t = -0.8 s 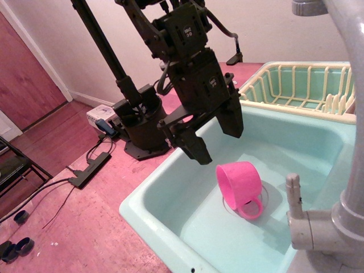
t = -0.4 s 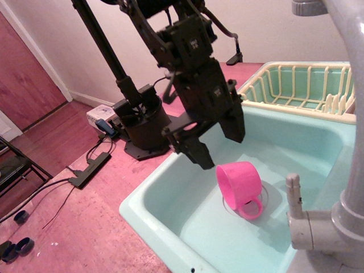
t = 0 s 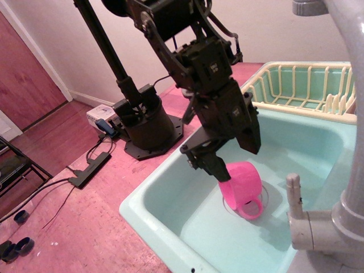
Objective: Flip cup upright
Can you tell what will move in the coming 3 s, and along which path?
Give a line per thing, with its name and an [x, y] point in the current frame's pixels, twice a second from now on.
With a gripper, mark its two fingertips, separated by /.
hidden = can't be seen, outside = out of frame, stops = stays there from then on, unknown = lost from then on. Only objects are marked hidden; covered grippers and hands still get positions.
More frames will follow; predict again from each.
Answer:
pink cup: [240, 187] [231, 192] [222, 197] [219, 199] stops
black robot gripper: [225, 180]/[254, 152] [227, 185]/[249, 166] [229, 191]/[244, 179] [229, 193]/[243, 179] [226, 193]/[246, 171] [229, 178]/[254, 153] [229, 172]/[254, 147]

